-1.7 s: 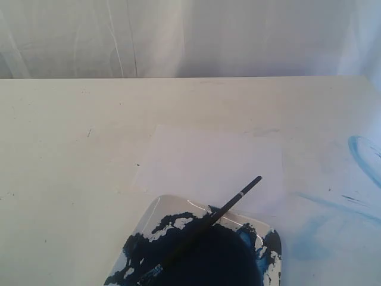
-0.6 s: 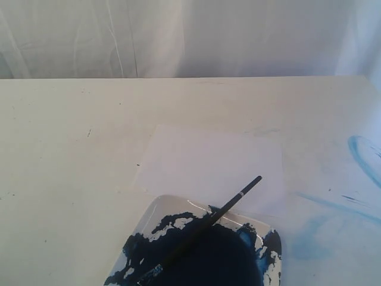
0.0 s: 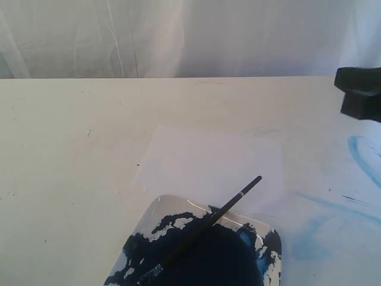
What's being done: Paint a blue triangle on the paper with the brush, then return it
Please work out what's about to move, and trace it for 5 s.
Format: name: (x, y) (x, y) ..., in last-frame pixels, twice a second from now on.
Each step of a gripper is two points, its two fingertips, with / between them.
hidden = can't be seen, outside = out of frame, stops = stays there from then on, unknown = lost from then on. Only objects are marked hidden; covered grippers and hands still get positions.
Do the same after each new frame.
robot's right gripper: (339, 73)/(339, 73) outside (237, 192)/(237, 192) (241, 191)/(241, 191) (211, 179)/(232, 193) (213, 191)/(231, 209) (213, 195)/(230, 213) (211, 204)/(228, 222) (210, 187)/(227, 203) (225, 173)/(242, 189) (229, 184)/(246, 201)

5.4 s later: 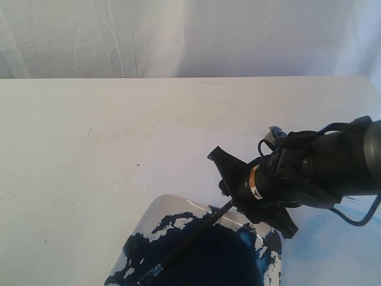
black paintbrush: (194, 236) (193, 237) (192, 238) (192, 238) (191, 237) (192, 231) (194, 195) (245, 126) (235, 127) (232, 162) (230, 176)
robot's right gripper: (223, 189)/(239, 205) (217, 191)/(232, 208) (216, 190)/(230, 206) (216, 190)/(231, 207) (218, 192)/(229, 205) (220, 197)/(224, 202) (227, 149)/(231, 155) (242, 67)/(249, 69) (216, 62)/(223, 60) (213, 122)/(219, 118) (209, 129)/(215, 126)

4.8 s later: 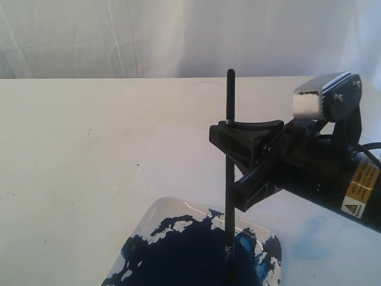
black paintbrush: (230, 176) (229, 175) (232, 160) (234, 145) (234, 145) (235, 146) (235, 147) (235, 148) (235, 148) stops
robot's left gripper: outside outside outside outside outside outside outside outside outside outside (114, 127)/(115, 127)
robot's right gripper: (210, 130)/(216, 127) (209, 130)/(215, 126) (216, 104)/(222, 101) (218, 101)/(224, 98) (218, 101)/(224, 98) (218, 102)/(224, 99) (219, 105)/(225, 101) stops

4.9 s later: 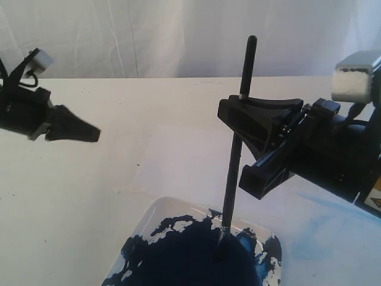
black paintbrush: (236, 149) (240, 159) (240, 158) (239, 158) (239, 156) (242, 128) (245, 94) (242, 73) (229, 71) (215, 79) (214, 83)
robot's left gripper: (99, 139)/(100, 138) (160, 145)/(161, 145) (164, 156)/(165, 156) (161, 153)/(162, 153) (151, 163)/(152, 163) (149, 171)/(150, 171) (146, 174)/(147, 174) stops
robot's right gripper: (219, 105)/(225, 102) (223, 115)/(230, 112) (222, 113)/(228, 110) (222, 113)/(228, 109) (221, 111)/(227, 108) (225, 105)/(232, 101) (238, 64)/(245, 62) (232, 27)/(239, 26) (228, 34)/(234, 34) (211, 45)/(217, 45) (207, 53)/(212, 53)

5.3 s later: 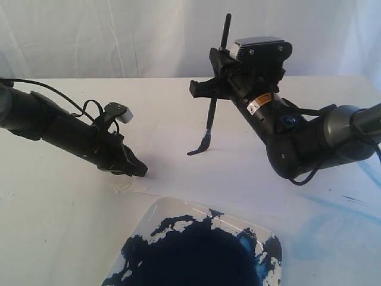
black paintbrush: (215, 85) (230, 80) (234, 65) (217, 66) (204, 71) (224, 74) (218, 71) (212, 78) (210, 82) (212, 86) (226, 91)
robot's right gripper: (211, 53)/(216, 52) (225, 51)/(231, 50) (228, 38)/(234, 37) (208, 35)/(214, 33) (194, 41)/(200, 39) (225, 41)/(231, 42) (217, 37)/(224, 38) (214, 44)/(221, 44) (210, 48)/(216, 49) (213, 54)/(219, 55) (225, 60)/(231, 61)

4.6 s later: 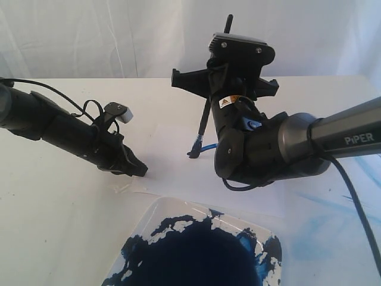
black paintbrush: (212, 87) (229, 92) (245, 95) (255, 94) (247, 77) (224, 68) (204, 72) (204, 79) (204, 84) (210, 82) (221, 77)
robot's right gripper: (213, 54)/(219, 55) (231, 60)/(238, 61) (253, 64)/(259, 65) (261, 63)/(268, 64) (263, 43)/(269, 44) (205, 33)/(211, 33) (201, 42)/(208, 43) (201, 45)/(208, 45) (203, 53)/(210, 53) (211, 54)/(217, 54) (216, 44)/(222, 45)

